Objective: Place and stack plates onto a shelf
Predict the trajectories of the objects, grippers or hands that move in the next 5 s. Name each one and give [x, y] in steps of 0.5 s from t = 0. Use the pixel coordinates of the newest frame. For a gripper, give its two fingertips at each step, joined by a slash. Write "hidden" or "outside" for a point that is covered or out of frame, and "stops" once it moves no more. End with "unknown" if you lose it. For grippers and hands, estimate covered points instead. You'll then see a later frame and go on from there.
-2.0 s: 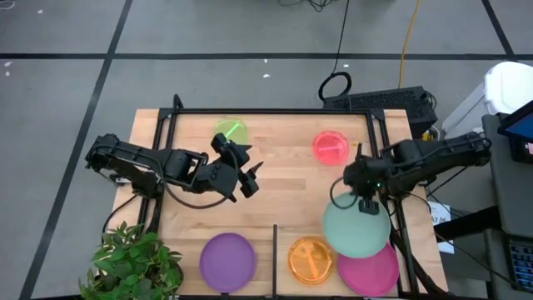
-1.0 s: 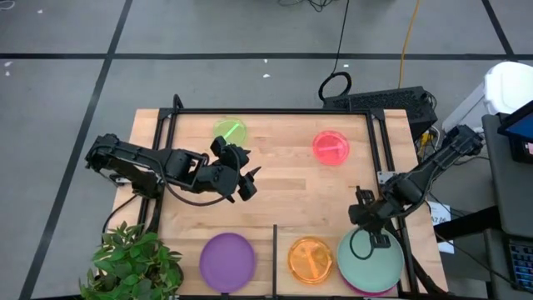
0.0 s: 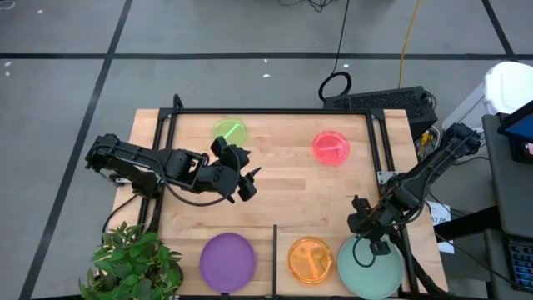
robot's left gripper: [251, 152]/[261, 167] [251, 152]/[261, 168] [251, 152]/[261, 167] [252, 153]/[261, 169] [252, 145]/[262, 160] [254, 140]/[265, 153] [258, 150]/[270, 162] [265, 157]/[275, 170] [264, 164]/[274, 177] [266, 166]/[276, 179] [269, 166]/[279, 180]
robot's right gripper: [357, 238]/[357, 238] [360, 239]/[359, 236] [358, 242]/[357, 237] [334, 222]/[335, 219] [321, 191]/[323, 189] [321, 164]/[323, 162] [321, 174]/[323, 170] [321, 176]/[322, 171] [321, 174]/[322, 169] [329, 163]/[330, 159] [330, 162]/[331, 159]

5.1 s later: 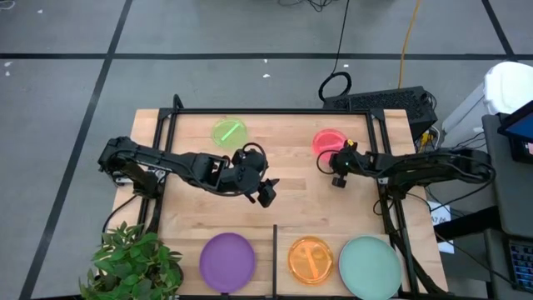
translucent pink plate: [330, 146] [334, 147] [325, 142] [318, 154] [314, 158] [310, 159] stops
robot's left gripper: [269, 166]/[279, 180] [269, 166]/[279, 180] [270, 166]/[278, 180] [272, 169]/[279, 185] [274, 154]/[285, 159] [271, 153]/[282, 156] [285, 154]/[293, 155] [281, 150]/[288, 151] [288, 151]/[294, 151] stops
robot's right gripper: [330, 161]/[331, 159] [329, 161]/[329, 161] [324, 156]/[324, 156] [318, 170]/[318, 170] [318, 184]/[318, 184] [312, 183]/[312, 183] [312, 180]/[312, 180] [312, 178]/[312, 178] [312, 178]/[312, 178] [311, 179]/[311, 179] [309, 182]/[309, 181]

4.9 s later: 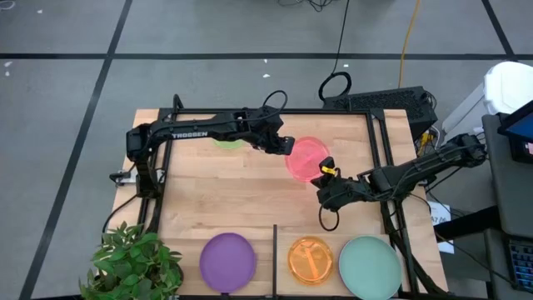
translucent pink plate: [307, 159] [306, 161] [306, 171] [310, 196] [317, 222] [319, 239] [314, 239] [307, 234] [302, 216] [300, 205] [300, 206]
robot's left gripper: [290, 152]/[290, 152] [286, 152]/[287, 152] [288, 160]/[289, 160] [299, 184]/[299, 184] [306, 211]/[306, 211] [308, 220]/[308, 220] [307, 220]/[306, 222] [305, 219]/[305, 223] [295, 199]/[296, 202] [289, 182]/[293, 184] [282, 184]/[290, 189]
robot's right gripper: [310, 180]/[310, 180] [309, 193]/[308, 184] [310, 193]/[311, 184] [332, 163]/[332, 159] [339, 152]/[339, 149] [338, 153]/[338, 150] [338, 153]/[338, 150] [337, 154]/[337, 151] [325, 184]/[326, 181] [322, 185]/[325, 184] [323, 180]/[325, 179]

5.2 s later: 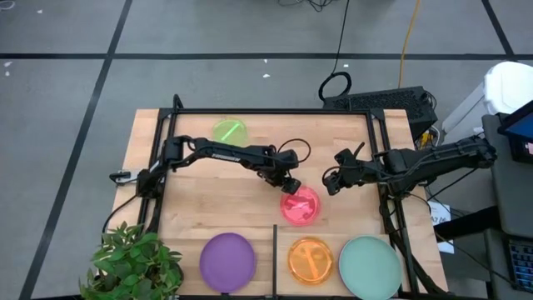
translucent pink plate: [300, 206] [301, 207] [304, 209] [309, 206] [315, 211] [318, 232] [321, 245] [320, 250] [318, 255] [319, 257] [321, 261]
robot's left gripper: [281, 185]/[290, 190] [285, 191]/[290, 194] [289, 194]/[290, 194] [294, 188]/[294, 188] [298, 192]/[298, 193] [301, 218]/[301, 218] [302, 228]/[302, 228] [301, 236]/[301, 236] [298, 239]/[299, 239] [298, 240]/[298, 240] [304, 232]/[304, 233]
robot's right gripper: [323, 180]/[325, 179] [322, 181]/[324, 180] [322, 181]/[324, 180] [329, 174]/[330, 173] [334, 165]/[335, 164] [334, 163]/[336, 162] [334, 163]/[335, 162] [339, 173]/[339, 171] stops

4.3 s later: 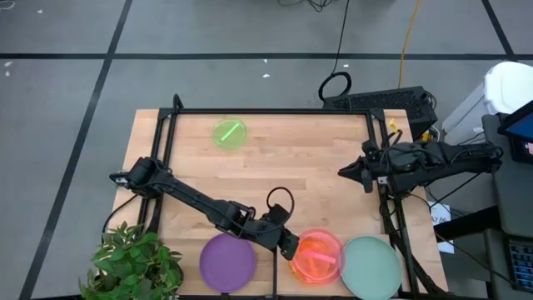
robot's left gripper: [299, 239]/[299, 239] [298, 236]/[298, 236] [312, 237]/[312, 238] [321, 235]/[321, 236] [315, 238]/[315, 238] [311, 239]/[311, 239] [308, 236]/[308, 239] [310, 232]/[311, 236] [315, 208]/[317, 212] [297, 194]/[300, 196] [257, 201]/[260, 204]
robot's right gripper: [338, 173]/[338, 171] [337, 174]/[337, 173] [338, 174]/[339, 172] [338, 173]/[338, 171] [338, 172]/[338, 171] [338, 171]/[338, 169] [338, 171]/[338, 169] [338, 171]/[338, 169] [339, 172]/[340, 170] [347, 185]/[346, 183] [351, 188]/[349, 185]

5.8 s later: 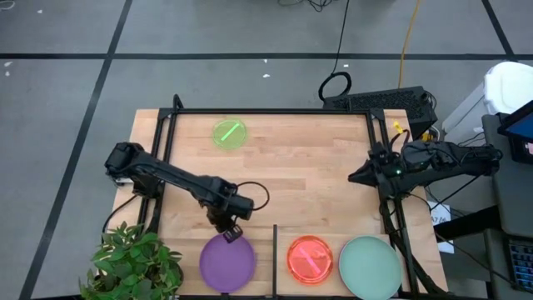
purple plate: [227, 262] [227, 262] [227, 262] [228, 262] [230, 257] [233, 232] [240, 206] [254, 182] [270, 161] [283, 164] [294, 166]
robot's left gripper: [221, 226]/[223, 230] [213, 232]/[219, 238] [209, 236]/[215, 243] [211, 239]/[214, 242] [215, 236]/[215, 237] [212, 213]/[212, 214] [216, 196]/[216, 196] [230, 171]/[230, 171] [246, 158]/[246, 158] [259, 161]/[260, 161] [268, 162]/[268, 162]
robot's right gripper: [348, 180]/[347, 178] [347, 178]/[347, 176] [347, 177]/[347, 175] [347, 177]/[347, 175] [347, 177]/[347, 175] [347, 177]/[347, 175] [346, 174]/[346, 172] [343, 163]/[344, 161] [324, 168]/[325, 167] [327, 146]/[329, 141] [315, 157]/[320, 148]

